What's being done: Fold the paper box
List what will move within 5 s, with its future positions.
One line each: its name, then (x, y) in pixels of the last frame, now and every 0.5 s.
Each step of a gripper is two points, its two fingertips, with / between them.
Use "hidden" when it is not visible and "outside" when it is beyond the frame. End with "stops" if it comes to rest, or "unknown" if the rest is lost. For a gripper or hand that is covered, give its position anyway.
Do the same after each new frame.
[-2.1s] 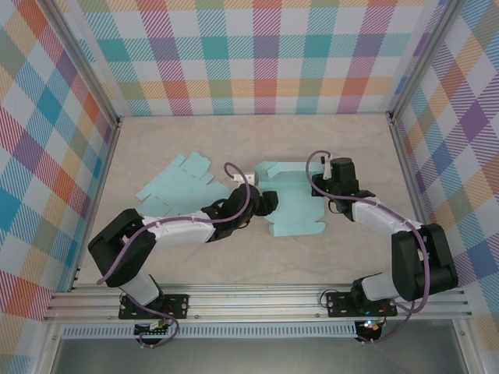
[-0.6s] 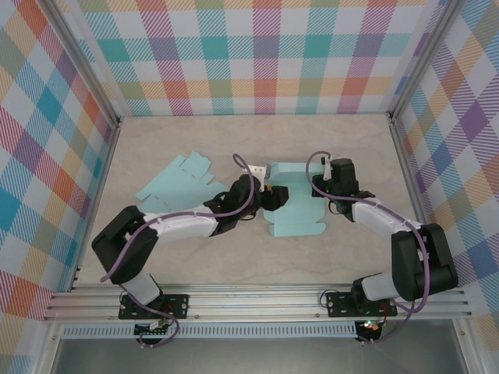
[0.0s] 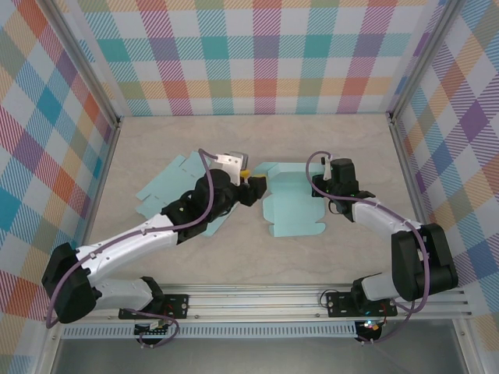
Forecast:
light blue paper box: (294, 199) (294, 199) (294, 199) (297, 200) (299, 202) (297, 200) (294, 198) (290, 194) (283, 190) (272, 184) (264, 188)
robot's left gripper: (248, 172)/(263, 176) (226, 171)/(240, 171) (245, 174)/(258, 176) (262, 182)/(275, 186) (267, 183)/(279, 190) (264, 184)/(273, 192) (267, 177)/(277, 185) (267, 170)/(275, 175) (266, 165)/(267, 165) (259, 156)/(259, 156) (245, 154)/(247, 154)
robot's right gripper: (315, 180)/(316, 180) (314, 180)/(316, 180) (314, 180)/(316, 180) (314, 180)/(316, 180) (314, 180)/(316, 180) (314, 180)/(316, 180) (314, 180)/(316, 180) (313, 180)/(315, 180) (308, 182)/(309, 183) (300, 182)/(301, 183) (287, 182)/(289, 182)

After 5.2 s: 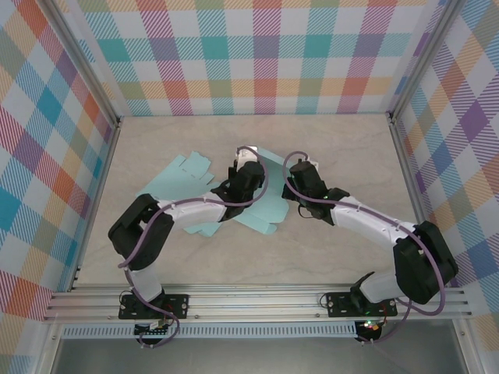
light blue paper box: (260, 189) (263, 193) (261, 193) (277, 195) (291, 210) (294, 212) (291, 207) stops
robot's left gripper: (242, 160)/(251, 161) (239, 165)/(251, 167) (241, 168)/(244, 168) (246, 175)/(272, 178) (228, 177)/(256, 177) (222, 179)/(250, 177) (216, 177)/(244, 175) (211, 181)/(239, 178) (218, 174)/(240, 174) (240, 180)/(251, 181) (251, 190)/(260, 192)
robot's right gripper: (289, 184)/(291, 184) (291, 185)/(292, 186) (288, 186)/(290, 186) (303, 182)/(305, 182) (315, 207)/(317, 207) (314, 209)/(315, 209) (311, 209)/(312, 208) (299, 196)/(314, 191) (302, 166)/(326, 163) (326, 217)/(358, 222) (314, 230)/(320, 233)

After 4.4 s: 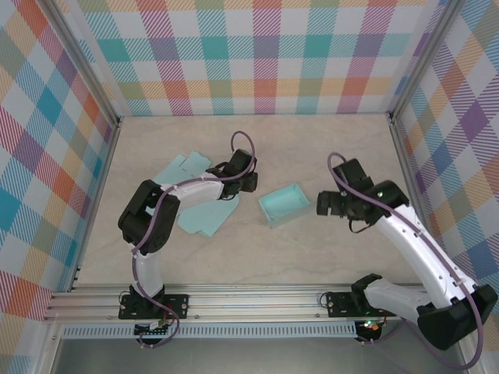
light blue paper box: (287, 206) (289, 208) (293, 209) (302, 203) (308, 197) (308, 197) (308, 197) (308, 197) (310, 195) (308, 189) (299, 171)
robot's left gripper: (237, 177)/(251, 179) (248, 188)/(257, 189) (257, 200)/(265, 202) (280, 215)/(289, 217) (257, 177)/(278, 185) (278, 161)/(289, 176) (290, 163)/(295, 176) (293, 167)/(296, 174) (297, 172)/(297, 173) (291, 173)/(291, 173) (282, 157)/(283, 157)
robot's right gripper: (325, 205)/(357, 208) (317, 234)/(325, 237) (313, 215)/(316, 216) (309, 171)/(312, 173) (338, 169)/(358, 178) (344, 195)/(371, 207) (331, 197)/(352, 205) (331, 194)/(346, 199) (334, 195)/(341, 197) (333, 191)/(334, 191) (324, 164)/(325, 165)

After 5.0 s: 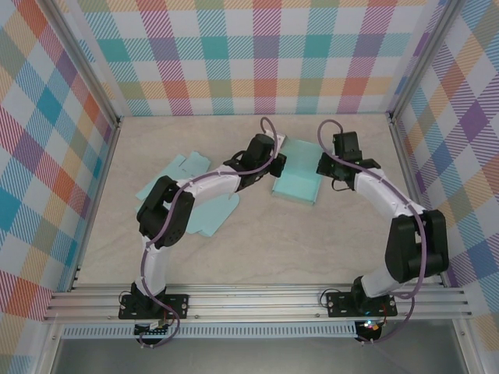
light blue paper box: (299, 171) (294, 168) (288, 164) (289, 169) (289, 176) (293, 181) (293, 184) (290, 188) stops
robot's left gripper: (283, 157)/(283, 157) (273, 148)/(273, 148) (269, 156)/(270, 156) (272, 164)/(272, 164) (270, 171)/(272, 171) (260, 184)/(276, 185) (259, 195)/(275, 199) (251, 193)/(269, 200) (256, 163)/(273, 165) (257, 165)/(274, 166) (261, 168)/(274, 170)
robot's right gripper: (324, 165)/(325, 165) (311, 146)/(313, 146) (307, 153)/(308, 154) (310, 164)/(310, 164) (310, 171)/(311, 171) (312, 174)/(312, 174) (311, 176)/(312, 177) (309, 190)/(313, 190) (305, 193)/(321, 193) (308, 179)/(335, 184) (303, 177)/(322, 184)

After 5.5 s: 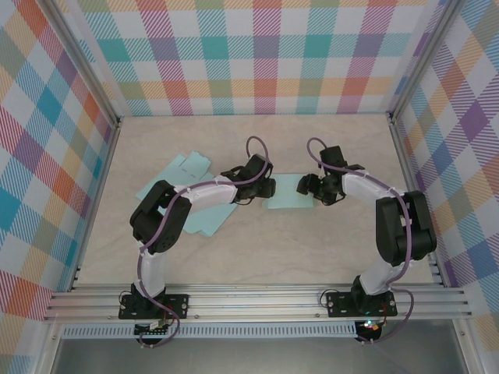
light blue paper box: (290, 191) (290, 192) (288, 191) (281, 188) (281, 186) (280, 185) (284, 190) (288, 196) (289, 201) (291, 206) (284, 207)
robot's left gripper: (257, 185)/(269, 186) (258, 186)/(269, 187) (258, 186)/(268, 186) (259, 181)/(259, 181) (259, 181)/(259, 181) (248, 183)/(264, 180) (255, 183)/(270, 202) (262, 186)/(271, 210) (267, 196)/(270, 214) (269, 202)/(270, 214) (263, 202)/(264, 213)
robot's right gripper: (302, 191)/(317, 197) (301, 193)/(315, 199) (301, 189)/(322, 199) (297, 186)/(313, 199) (292, 182)/(299, 190) (293, 182)/(297, 189) (306, 184)/(308, 193) (305, 195)/(307, 204) (304, 200)/(306, 210) (303, 198)/(306, 215) (309, 190)/(315, 209)

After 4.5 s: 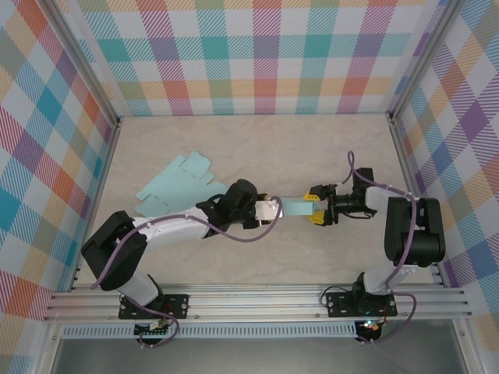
light blue paper box: (291, 206) (284, 207) stops
robot's left gripper: (269, 202)/(270, 214) (262, 202)/(264, 213) (261, 201)/(264, 219) (256, 184)/(266, 211) (205, 169)/(234, 182) (195, 189)/(223, 188) (230, 204)/(245, 207) (243, 195)/(254, 198) (247, 194)/(256, 196) (243, 194)/(257, 198) (242, 197)/(257, 201)
robot's right gripper: (303, 198)/(307, 215) (309, 189)/(316, 209) (320, 185)/(332, 199) (325, 180)/(343, 191) (342, 173)/(364, 184) (341, 182)/(361, 190) (321, 195)/(335, 197) (307, 194)/(320, 193) (304, 193)/(314, 192) stops

